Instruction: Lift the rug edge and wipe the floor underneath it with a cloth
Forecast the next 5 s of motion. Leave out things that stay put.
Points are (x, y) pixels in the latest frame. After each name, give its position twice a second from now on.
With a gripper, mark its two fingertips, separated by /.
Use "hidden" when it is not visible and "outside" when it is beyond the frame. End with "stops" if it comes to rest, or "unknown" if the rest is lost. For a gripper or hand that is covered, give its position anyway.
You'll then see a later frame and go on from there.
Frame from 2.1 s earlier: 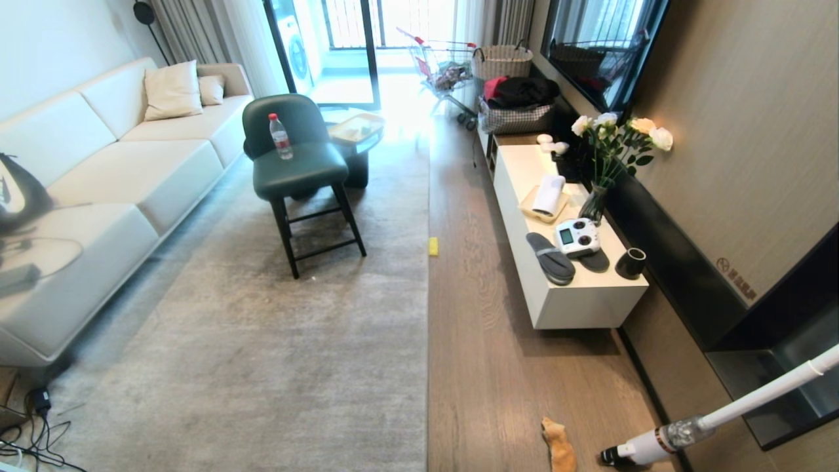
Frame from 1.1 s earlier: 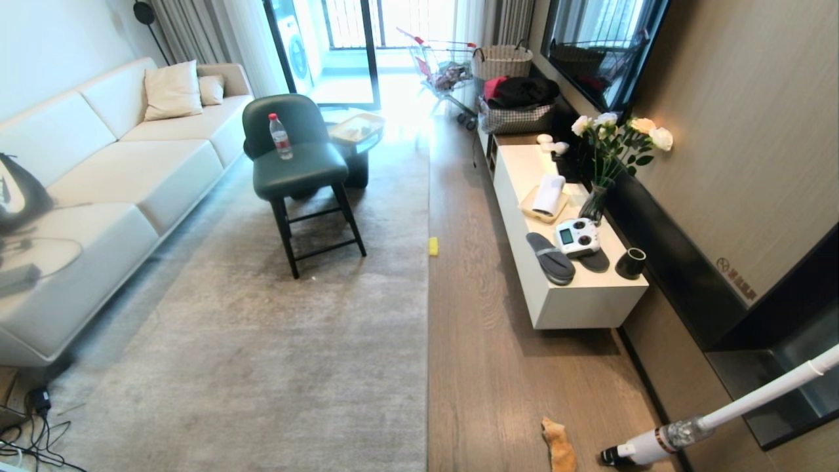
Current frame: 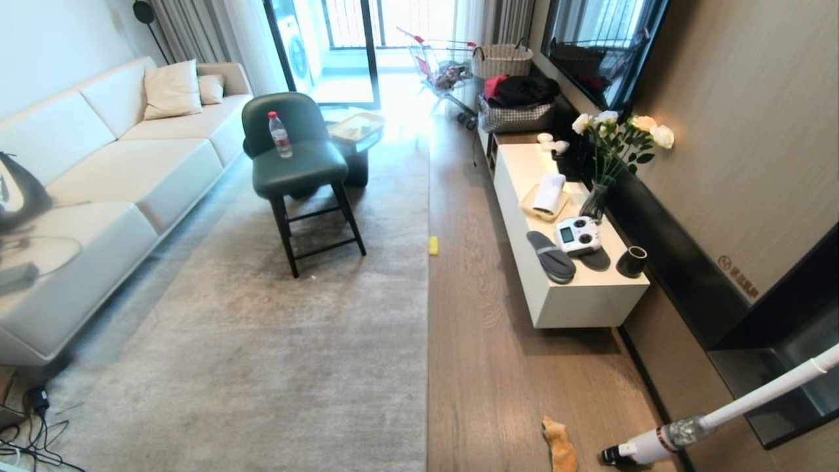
light gray rug: (273, 321) (269, 320) (266, 318) (263, 317) (259, 314) (256, 312) (253, 310) (248, 306) (244, 301) (242, 298) (241, 296)

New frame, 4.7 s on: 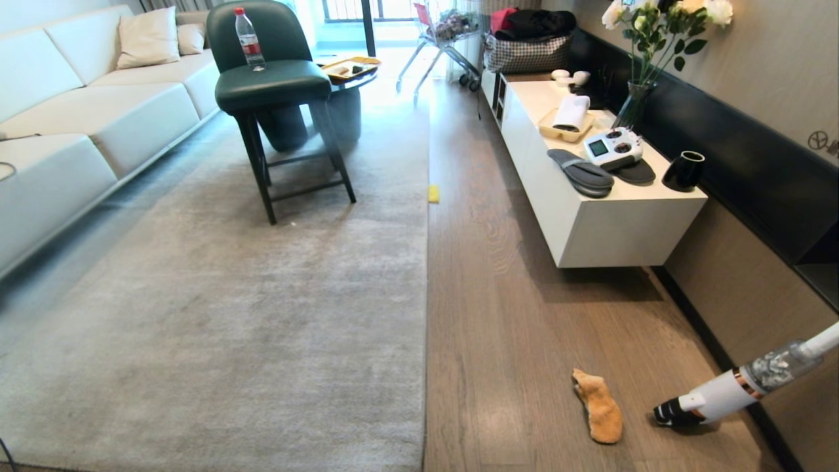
light gray rug: (241, 296) (240, 295) (240, 294) (240, 294) (240, 294) (240, 291) (239, 282) (237, 264) (235, 238) (229, 220) (224, 212)

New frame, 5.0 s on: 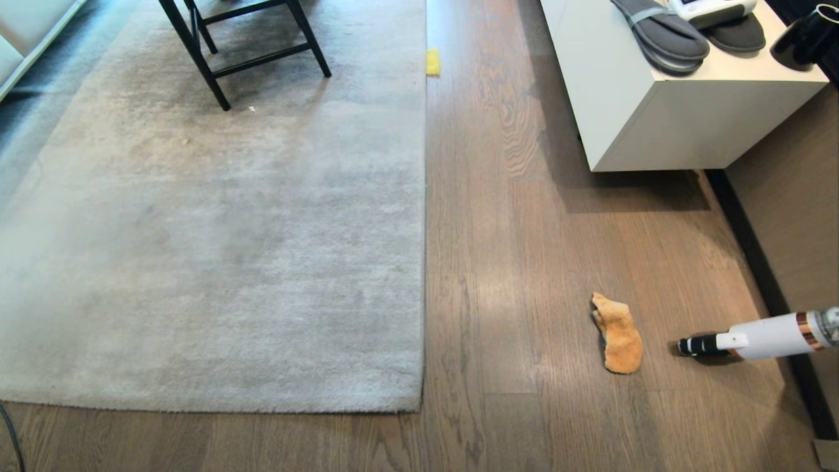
light gray rug: (224, 212) (220, 206) (216, 200) (214, 192) (212, 184) (210, 178) (209, 174) (208, 169) stops

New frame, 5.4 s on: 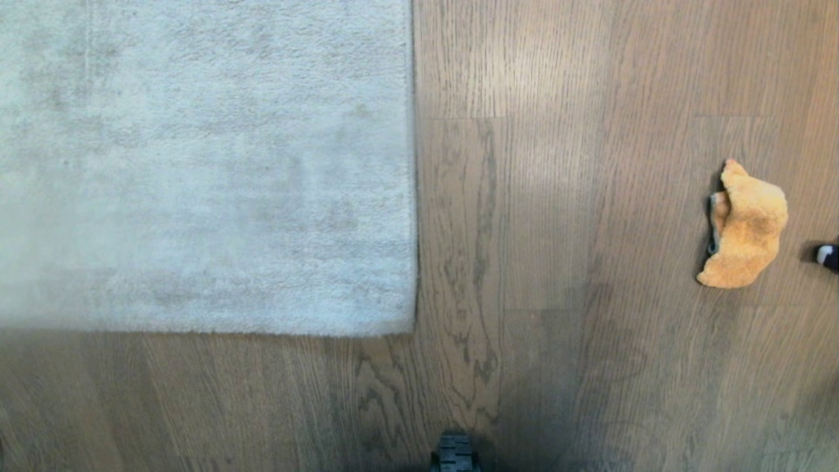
light gray rug: (207, 165) (207, 165) (206, 166) (187, 167) (169, 167) (162, 167) stops
robot's left gripper: outside outside outside outside outside outside outside outside outside outside (155, 457)/(156, 458)

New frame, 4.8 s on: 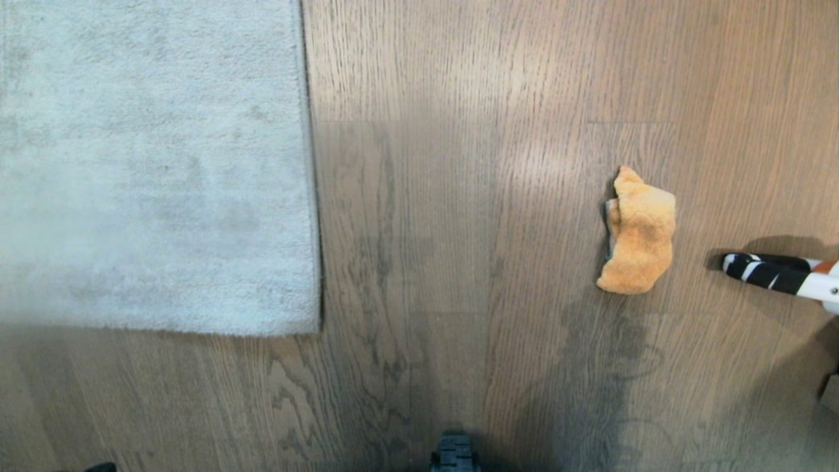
robot's left gripper: (113, 467)/(115, 468) (207, 426)/(209, 427) (270, 367)/(272, 368) (286, 347)/(318, 357) (275, 327)/(326, 342) (266, 315)/(323, 335) (252, 308)/(311, 331) (248, 301)/(308, 324) (258, 291)/(318, 311) (266, 284)/(326, 303) (261, 292)/(320, 313)

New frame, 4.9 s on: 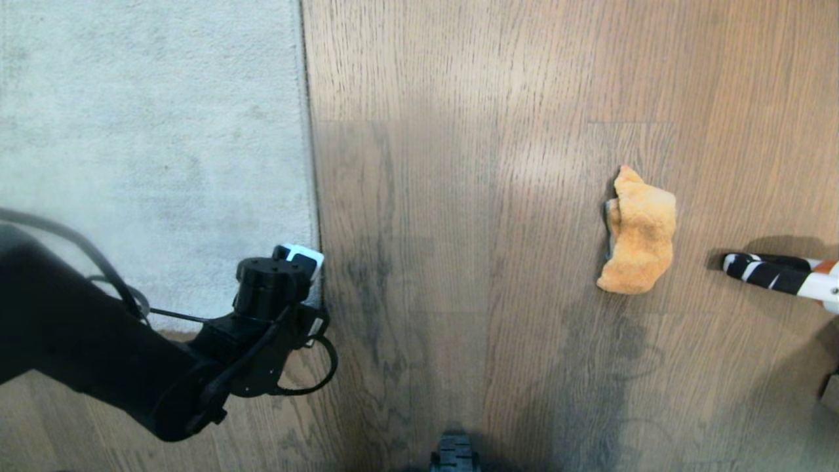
robot's left gripper: (265, 289)/(324, 309) (255, 297)/(314, 319) (259, 290)/(318, 309) (263, 290)/(322, 308) (265, 290)/(324, 309) (264, 294)/(324, 311) (263, 301)/(323, 318) (251, 301)/(310, 320) (231, 287)/(291, 305) (210, 274)/(273, 293) (197, 265)/(248, 284)

